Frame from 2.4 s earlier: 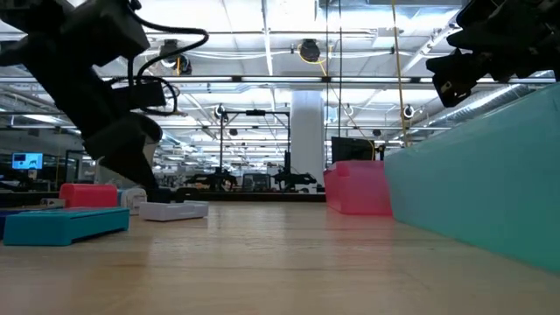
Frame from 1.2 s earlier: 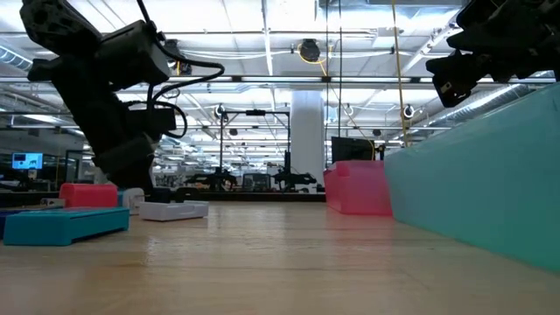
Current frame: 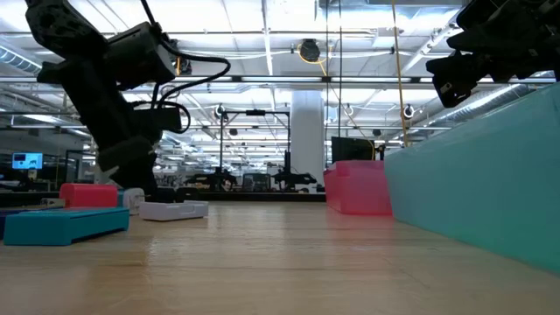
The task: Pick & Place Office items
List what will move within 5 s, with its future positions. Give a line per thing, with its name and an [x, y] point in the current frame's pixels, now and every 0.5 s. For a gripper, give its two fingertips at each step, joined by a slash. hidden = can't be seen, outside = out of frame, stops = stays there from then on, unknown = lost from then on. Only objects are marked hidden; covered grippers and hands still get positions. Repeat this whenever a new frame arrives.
black wall charger: [161, 198] [161, 198] [163, 193] [209, 122] [262, 51] [282, 36] [288, 47] [290, 56] [289, 60] [303, 52] [336, 36]
robot's left gripper: [162, 201]/[164, 207] [163, 202]/[164, 207] [165, 194]/[165, 202] [214, 116]/[214, 123] [276, 46]/[282, 30] [293, 58]/[297, 34] [295, 74]/[299, 51] [295, 72]/[299, 45] [292, 72]/[296, 43] [284, 51]/[281, 17] [233, 38]/[223, 18]
robot's right gripper: [447, 40]/[429, 60] [447, 40]/[429, 60] [447, 40]/[428, 59] [425, 18]/[411, 37] [393, 30]/[383, 47] [350, 50]/[342, 53] [311, 63]/[305, 55] [305, 50]/[295, 41] [298, 60]/[292, 52] [308, 52]/[302, 53] [345, 34]/[338, 41]

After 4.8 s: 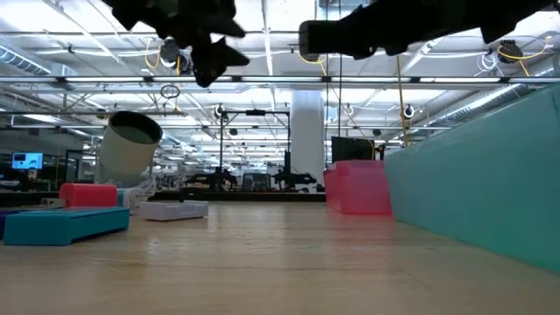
black wall charger: [320, 38] [360, 31] [372, 42] [384, 53] [396, 64] [389, 75] [382, 86] [377, 109] [378, 119] [384, 128] [388, 134]
robot's left gripper: [245, 61]/[241, 37] [199, 59]/[191, 46] [161, 42]/[152, 29] [158, 40]/[147, 24] stops
robot's right gripper: [327, 34]/[320, 40] [367, 28]/[360, 37] [392, 35]/[384, 44] [399, 50]/[394, 60] [394, 55]/[391, 65] [391, 51]/[389, 62] [378, 77]/[379, 85] [373, 100]/[376, 107] [373, 109]/[379, 115] [380, 120]/[387, 124] [387, 129]/[395, 134]

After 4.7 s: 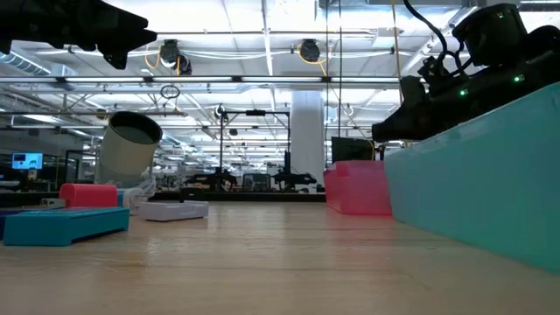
black wall charger: [387, 131] [389, 135] [392, 139] [394, 142] [394, 142] [394, 142] [394, 142] hidden hidden hidden hidden
robot's right gripper: [382, 122]/[389, 127] [389, 132]/[397, 136] [389, 132]/[397, 136] [389, 132]/[397, 136] [389, 132]/[397, 137] [389, 132]/[398, 137] [388, 132]/[397, 137] [388, 131]/[398, 137] [386, 126]/[397, 133] [374, 77]/[373, 92] [422, 20]/[399, 44]

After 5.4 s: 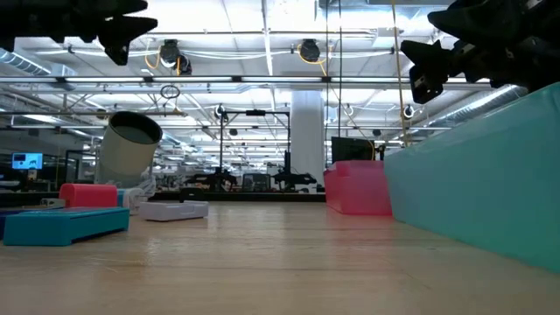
teal and white wall charger: [130, 201] [130, 201] [130, 201] [130, 201] [138, 200] [138, 200] [139, 200] [139, 200] [139, 200] [139, 200] [165, 166]
robot's left gripper: [158, 23]/[148, 7] [167, 31]/[159, 8] [143, 132]/[131, 122] [136, 187]/[128, 187] [135, 206]/[130, 206] [148, 201]/[142, 201] [151, 197]/[148, 199] [147, 211]/[144, 216] [148, 211]/[145, 216] [147, 212]/[144, 216] [152, 208]/[149, 212]
robot's right gripper: [426, 20]/[402, 42] [425, 28]/[402, 49] [425, 31]/[402, 52] [425, 34]/[402, 54] stops

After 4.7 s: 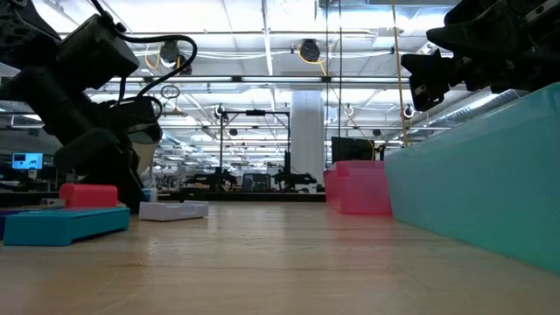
teal and white wall charger: [139, 200] [183, 143] [226, 87] [269, 47] [307, 46] [304, 52] [311, 58] [310, 59] [312, 59] [336, 58] [367, 64]
robot's left gripper: [146, 213]/[144, 216] [179, 180]/[175, 184] [245, 83]/[246, 70] [288, 61]/[288, 35] [322, 64]/[322, 33] [316, 66]/[314, 34] [323, 74]/[324, 46] [322, 76]/[324, 46] [319, 74]/[318, 40] [306, 50]/outside [258, 23]/outside
robot's right gripper: [425, 36]/[402, 56] [424, 36]/[402, 56] [416, 41]/[397, 58] [382, 46]/[370, 51] [334, 60]/[320, 52] [340, 78]/[321, 70] [334, 64]/[316, 57] [319, 61]/[307, 53] [316, 61]/[310, 55] [326, 64]/[319, 58] [365, 58]/[360, 56]

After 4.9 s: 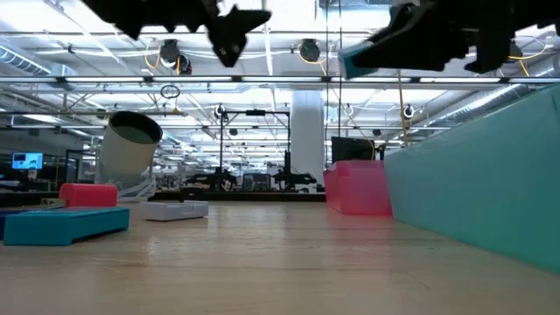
teal and white wall charger: [361, 60] [393, 84] hidden hidden hidden hidden hidden hidden hidden hidden hidden
robot's left gripper: [273, 12]/outside [207, 53]/[194, 23] [193, 79]/[186, 52] [193, 81]/[186, 50] [192, 80]/[187, 51] [192, 81]/[187, 51] [193, 81]/[187, 50] [174, 75]/[161, 39] [92, 143]/[86, 122] [85, 215]/[90, 214] [103, 212]/[90, 220]
robot's right gripper: [354, 57]/[349, 53] [387, 68]/[387, 73] [406, 148]/[410, 151] [412, 156]/[416, 158] [410, 153]/[414, 156] [407, 151]/[415, 155] [388, 108]/[389, 121] [393, 87]/[387, 103] stops

